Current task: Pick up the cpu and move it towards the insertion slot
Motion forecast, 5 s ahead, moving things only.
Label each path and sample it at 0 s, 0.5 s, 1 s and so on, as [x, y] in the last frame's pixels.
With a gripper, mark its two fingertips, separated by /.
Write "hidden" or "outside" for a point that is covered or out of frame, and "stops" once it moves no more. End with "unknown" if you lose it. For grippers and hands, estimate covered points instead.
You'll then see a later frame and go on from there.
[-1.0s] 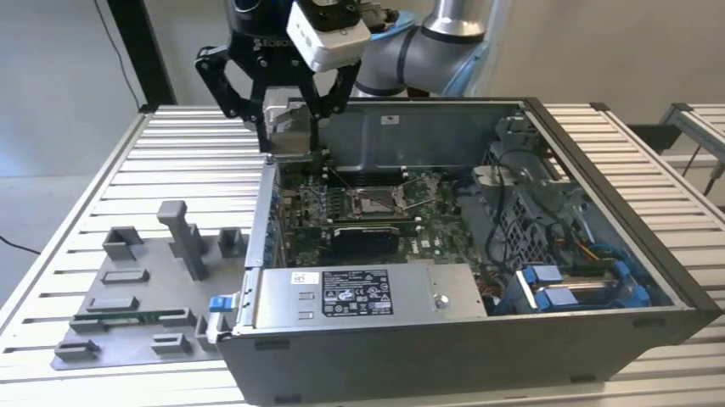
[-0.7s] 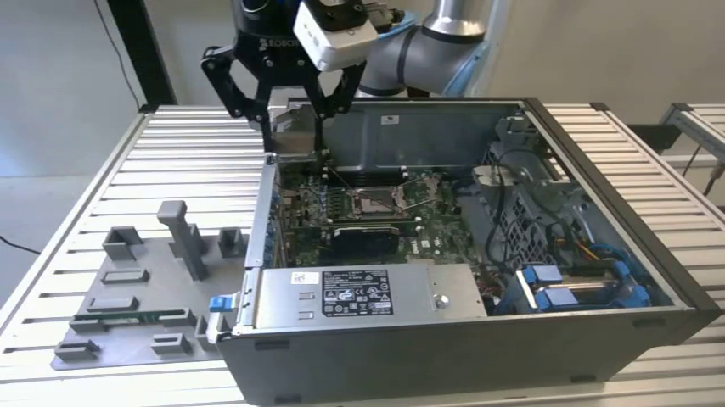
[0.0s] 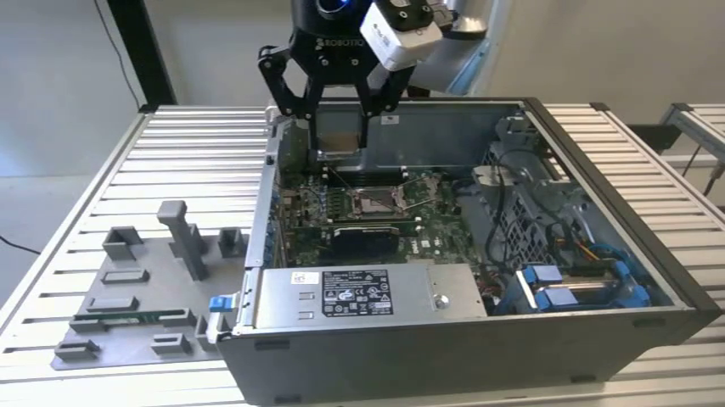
square silver CPU: [338, 145] [353, 144] [369, 143] [378, 142] [384, 141] [385, 141] [385, 138] [385, 130] [386, 123] [386, 116] [386, 110]
gripper: [326, 147]/[326, 147] [346, 147]/[346, 147] [363, 147]/[363, 147] [375, 146]/[375, 146] [380, 146]/[380, 146] [381, 146]/[381, 146] [381, 145]/[381, 145] [381, 137]/[381, 137] [382, 130]/[382, 130] [382, 123]/[382, 123] [383, 116]/[383, 116]

